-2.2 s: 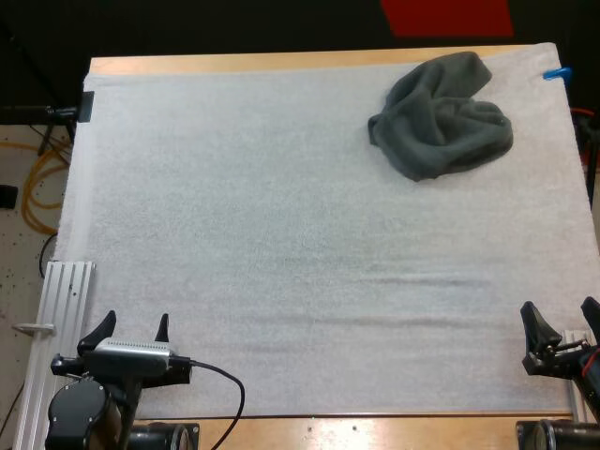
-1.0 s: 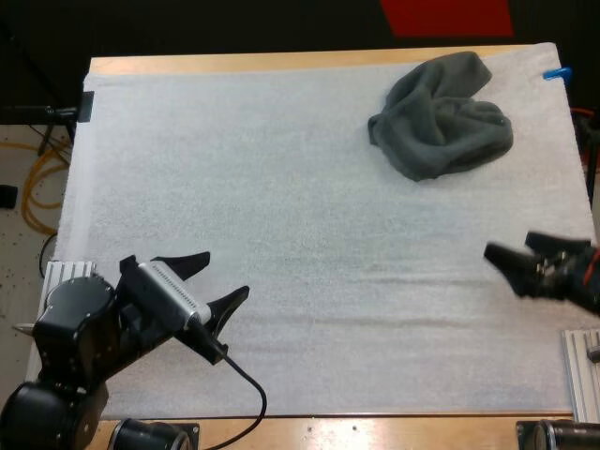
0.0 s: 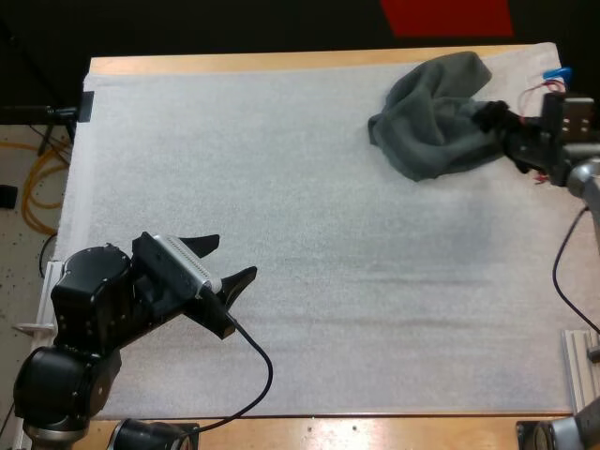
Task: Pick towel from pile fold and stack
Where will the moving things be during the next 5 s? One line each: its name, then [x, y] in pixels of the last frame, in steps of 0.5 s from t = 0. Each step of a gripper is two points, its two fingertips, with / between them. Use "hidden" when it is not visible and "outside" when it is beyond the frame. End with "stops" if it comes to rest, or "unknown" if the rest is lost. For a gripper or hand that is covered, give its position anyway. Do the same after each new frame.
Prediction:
dark gray towel: [447, 134] [442, 132] [414, 168] [385, 203] [356, 239] [359, 232] [362, 225] [364, 219] [364, 219] [365, 214] [400, 194]
robot's left gripper: [220, 244]/[253, 270] [220, 245]/[253, 269] [220, 245]/[253, 269] [220, 249]/[253, 272] [220, 258]/[253, 280] [220, 258]/[253, 280] [219, 278]/[252, 297] [221, 292]/[253, 308] stops
robot's right gripper: [482, 117]/[519, 136] [481, 121]/[482, 122] [523, 78]/[524, 78] [452, 175]/[453, 175] [367, 197]/[378, 189] [385, 214]/[434, 189] [366, 276]/[409, 242] [347, 298]/[389, 278] [350, 283]/[377, 276] [366, 267]/[367, 267] [406, 145]/[407, 144]

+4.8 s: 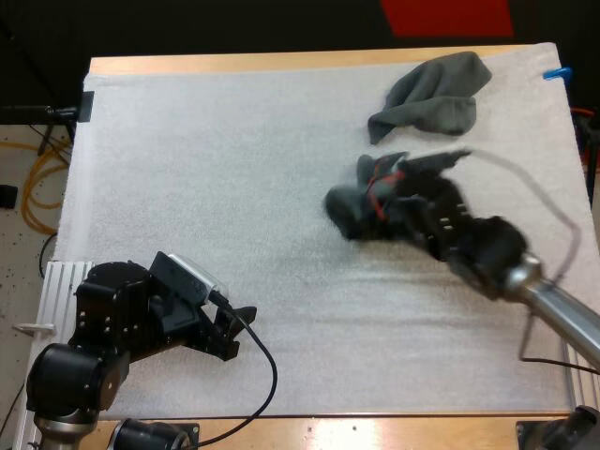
dark gray towel: [370, 198] [444, 188] [397, 217] [355, 260] [321, 293] [321, 293] [321, 293] [319, 294] [401, 225] [412, 223] [308, 255]
robot's right gripper: [371, 198]/[372, 198] [459, 133]/[460, 133] [344, 212]/[345, 211] [275, 299]/[278, 295] [301, 275]/[336, 236] [365, 230]/[398, 216] [369, 258]/[399, 247] [373, 255]/[374, 255] [446, 161]/[447, 161] [356, 218]/[357, 217] [273, 228]/[274, 227]

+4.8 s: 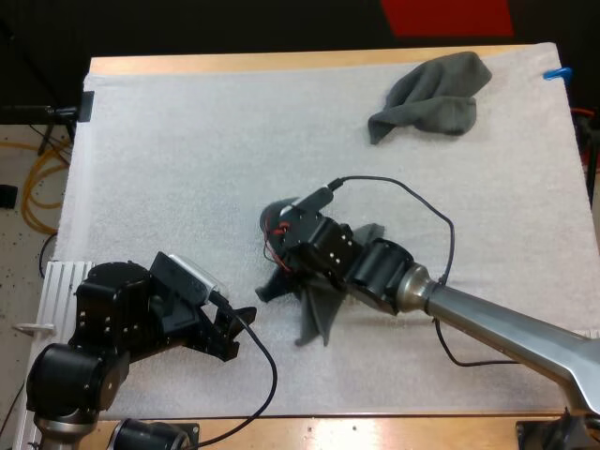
dark gray towel: [318, 259] [292, 248] [269, 267] stops
robot's left gripper: [221, 292]/[253, 308] [221, 292]/[253, 309] [208, 300]/[243, 315] [175, 330]/[214, 342] [171, 337]/[211, 349] [171, 337]/[211, 349] [171, 335]/[211, 348] [169, 336]/[209, 348] [169, 336]/[209, 348] [169, 332]/[210, 345] [169, 329]/[210, 343]
robot's right gripper: [283, 246]/[284, 245] [253, 234]/[266, 217] [280, 271]/[302, 236] [276, 329]/[292, 293] [274, 327]/[285, 302] [280, 314]/[281, 311] [277, 299]/[277, 297] [271, 334]/[276, 307] [272, 317]/[273, 311] [269, 270]/[269, 270] [333, 204]/[334, 203]

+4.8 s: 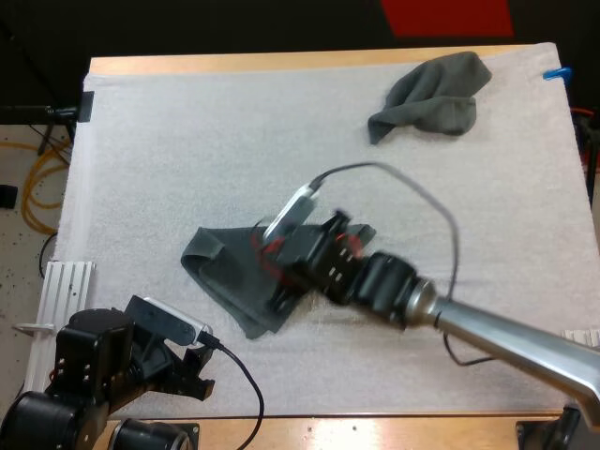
dark gray towel: [269, 267] [269, 267] [269, 267] [269, 267] [289, 250] [390, 167] [393, 163] [370, 178] [348, 194] stops
robot's left gripper: [169, 331]/[210, 345] [171, 317]/[212, 331] [176, 312]/[216, 325] [176, 310]/[216, 324] [177, 308]/[217, 321] [184, 310]/[223, 324] [188, 311]/[226, 325] [189, 309]/[227, 323] stops
robot's right gripper: [288, 236]/[288, 236] [378, 186]/[412, 166] [379, 214]/[408, 204] [347, 233]/[369, 226] [355, 231]/[356, 230] [440, 125]/[441, 124] [388, 151]/[388, 150] [387, 169]/[397, 160] [381, 218]/[411, 192] [358, 240]/[386, 222] [347, 240]/[374, 227]

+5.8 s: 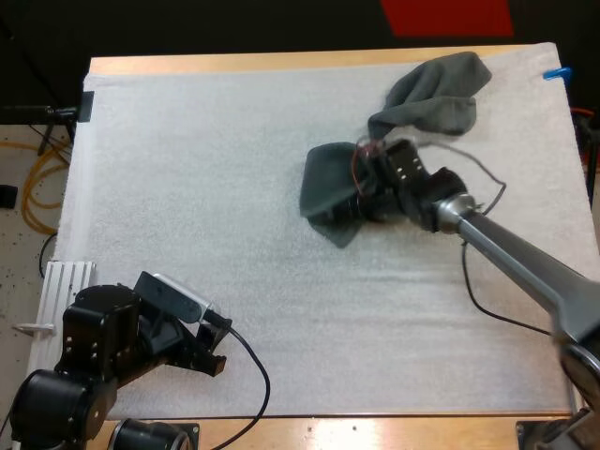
dark gray towel: [347, 189] [386, 162] [425, 135] [377, 179] [309, 237] [326, 246] [346, 263] [361, 282] [358, 275] [363, 242] [375, 222]
robot's left gripper: [190, 304]/[228, 319] [190, 304]/[228, 319] [190, 304]/[228, 319] [190, 304]/[228, 319] [175, 303]/[215, 317] [151, 298]/[195, 310] [151, 298]/[195, 310] [153, 298]/[197, 310] [158, 299]/[201, 312] stops
robot's right gripper: [356, 199]/[357, 198] [365, 123]/[366, 123] [442, 35]/[443, 34] [325, 152]/[326, 151] [260, 234]/[260, 233] [312, 317]/[312, 316] [421, 291]/[421, 290] [433, 369]/[434, 369] [437, 310]/[438, 309] [408, 199]/[408, 199] [414, 140]/[442, 124]

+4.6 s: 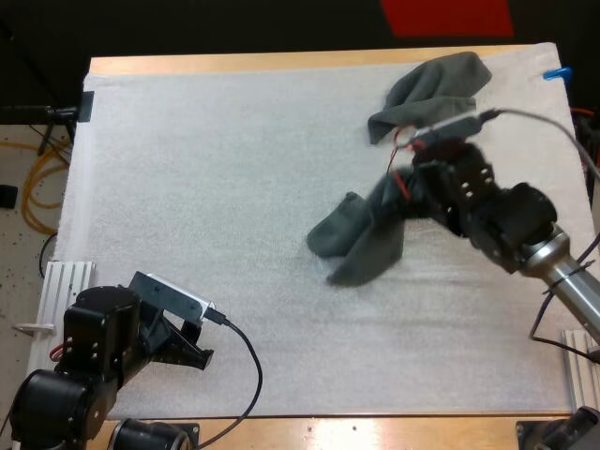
dark gray towel: [367, 231] [377, 220] [379, 219] [379, 219] [379, 219] [376, 212] [401, 220] [427, 229] [396, 241] [330, 257] [303, 279]
robot's left gripper: [158, 299]/[201, 312] [158, 299]/[201, 312] [164, 300]/[206, 314] [182, 304]/[221, 320] [182, 304]/[221, 320] [182, 304]/[221, 320] [184, 305]/[223, 322] [185, 305]/[223, 322] [185, 305]/[223, 322] [185, 305]/[223, 322] [177, 289]/[218, 305]
robot's right gripper: [409, 174]/[409, 174] [419, 143]/[464, 119] [377, 233]/[407, 207] [355, 263]/[379, 237] [369, 255]/[377, 247] [371, 226]/[371, 226] [444, 147]/[445, 146] [475, 159]/[476, 159] [308, 223]/[308, 222] [272, 237]/[272, 236] [271, 276]/[297, 231]

